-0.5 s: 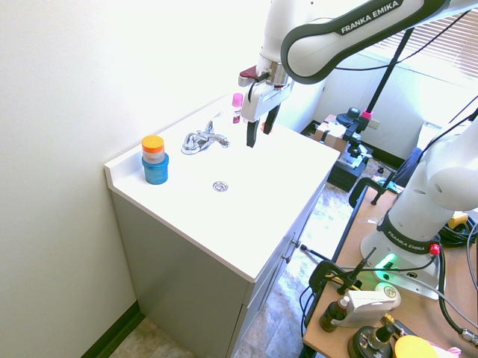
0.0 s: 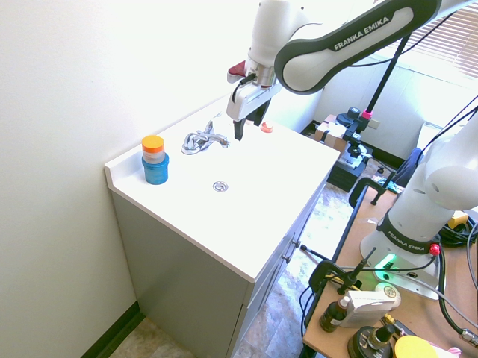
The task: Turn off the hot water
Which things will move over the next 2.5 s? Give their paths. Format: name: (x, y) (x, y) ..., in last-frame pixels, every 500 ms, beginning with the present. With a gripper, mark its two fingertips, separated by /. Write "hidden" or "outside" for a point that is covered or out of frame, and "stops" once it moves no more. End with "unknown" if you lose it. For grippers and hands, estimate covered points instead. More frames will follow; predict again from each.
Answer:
robot gripper: (238, 140)/(257, 126) (214, 130)/(235, 116) (205, 132)/(224, 116) (200, 136)/(219, 120) (196, 140)/(215, 124) (192, 144)/(212, 129)

